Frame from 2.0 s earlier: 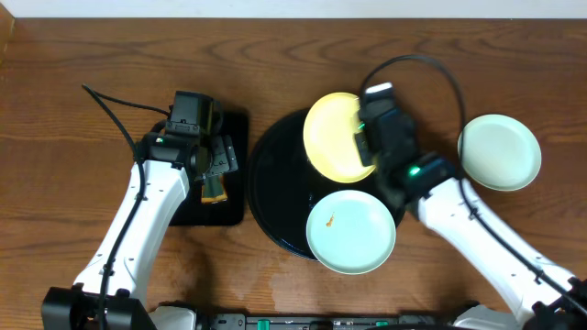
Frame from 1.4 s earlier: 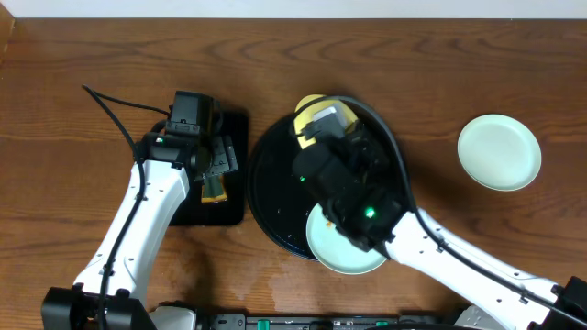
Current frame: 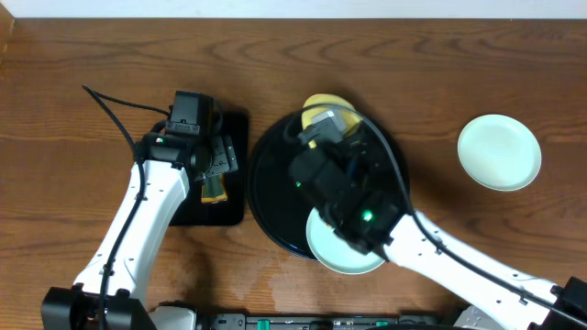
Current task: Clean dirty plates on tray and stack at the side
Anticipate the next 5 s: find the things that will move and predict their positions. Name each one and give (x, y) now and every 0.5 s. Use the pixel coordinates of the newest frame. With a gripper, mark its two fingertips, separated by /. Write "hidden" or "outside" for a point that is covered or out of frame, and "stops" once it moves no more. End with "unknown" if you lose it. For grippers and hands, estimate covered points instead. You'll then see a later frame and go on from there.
yellow plate: (336, 134) (396, 117) (483, 137) (496, 149) stops
pale green plate: (350, 232) (350, 232) (350, 232) (350, 232) (350, 232) (344, 228) (342, 227) (334, 207) (333, 189) (334, 186) (337, 185)
robot's right gripper: (364, 123)/(364, 123) (444, 116)/(444, 116) (533, 159)/(533, 159) (515, 160)/(528, 177) (394, 185)/(415, 188) (386, 227)/(387, 227) (373, 208)/(394, 207) (373, 208)/(373, 208) (363, 168)/(379, 160) (369, 178)/(384, 178) (376, 181)/(376, 181)

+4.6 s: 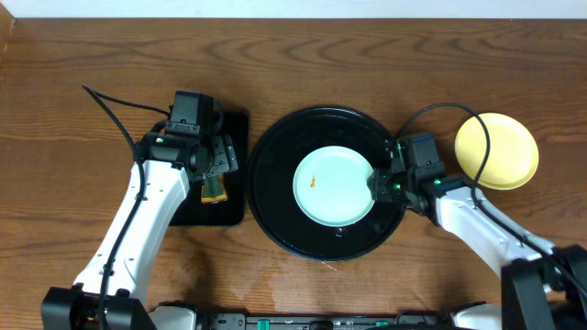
pale green plate: (334, 186) (338, 184) (341, 182) stops
robot's left gripper: (186, 165)/(226, 157) (187, 165)/(226, 156) (187, 170)/(223, 156) (205, 170)/(216, 167) (195, 177)/(215, 173) (207, 191)/(220, 188) (207, 182)/(221, 178) (213, 194)/(228, 190) (211, 198)/(223, 195) (207, 181)/(223, 177) (210, 186)/(218, 184)
robot's right gripper: (368, 182)/(382, 184) (380, 179)/(380, 179) stops

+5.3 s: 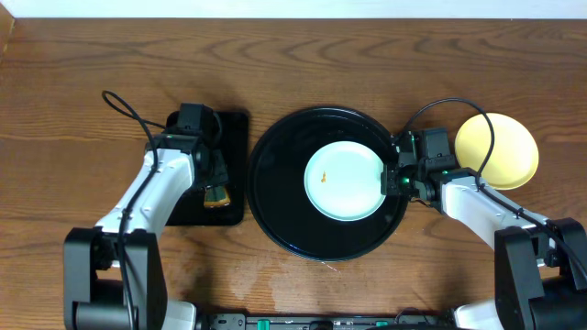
green and yellow sponge: (216, 191) (216, 190) (208, 187) (263, 185) (318, 183) (317, 166) (280, 139) (217, 154) (206, 177) (206, 185) (206, 185)
robot's left gripper: (196, 183)/(218, 177) (212, 185)/(216, 184) (207, 177)/(209, 176) (275, 137)/(277, 137) (341, 178)/(343, 178) (310, 161)/(312, 161) (278, 137)/(280, 137) (206, 140)/(208, 140) (198, 175)/(212, 171) (184, 163)/(221, 152) (184, 163)/(221, 152)

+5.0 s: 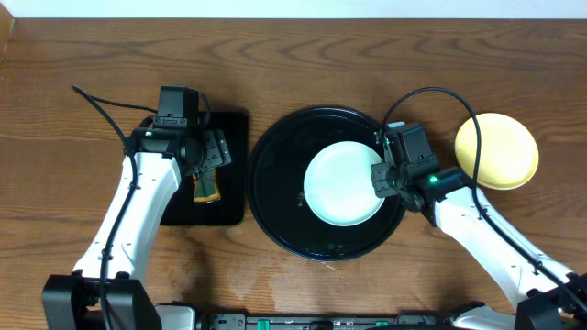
pale green plate: (345, 183) (338, 186) (331, 188) (341, 184) (354, 185) (359, 185) (361, 185) (363, 185) (362, 186) (357, 187) (350, 185)
robot's right gripper: (384, 169)/(384, 169) (367, 177)/(367, 177) (360, 176)/(360, 176) (380, 167)/(380, 167) (380, 156)/(380, 156) (391, 171)/(402, 170) (384, 182)/(393, 182) (378, 177)/(386, 176) (397, 175)/(407, 175) (385, 184)/(393, 184) (386, 180)/(386, 180)

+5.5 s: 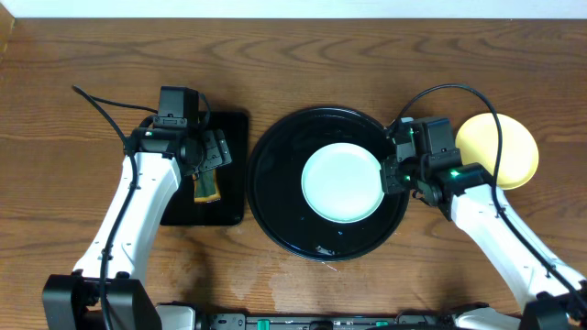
pale green plate: (343, 182) (341, 182) (339, 182) (341, 176) (349, 169) (355, 169) (355, 166) (354, 163) (355, 164) (353, 163) (422, 140)
robot's right gripper: (384, 167)/(384, 167) (381, 175)/(391, 175) (371, 175)/(371, 175) (372, 173)/(372, 173) (391, 159)/(391, 159) (394, 152)/(394, 152) (381, 149)/(381, 149) (382, 146)/(382, 146) (382, 146)/(382, 146) (386, 147)/(386, 147) (470, 142)/(470, 142)

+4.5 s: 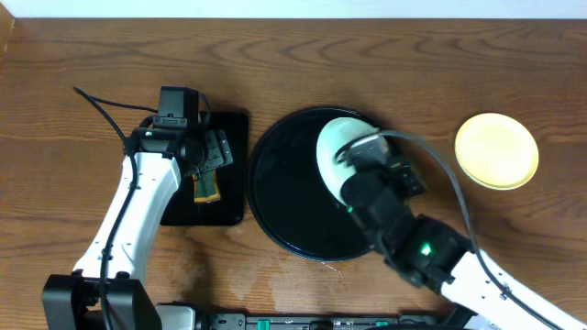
pale green plate: (353, 163) (422, 140) (480, 175) (471, 205) stops
robot's right gripper: (386, 147)/(386, 147) (470, 142)/(470, 142) (547, 171)/(547, 171) (507, 170)/(511, 175) (495, 166)/(499, 169) (473, 160)/(491, 170) (473, 143)/(485, 160) (499, 164)/(500, 177) (494, 115)/(512, 125) (475, 150)/(523, 151) (474, 154)/(521, 152)

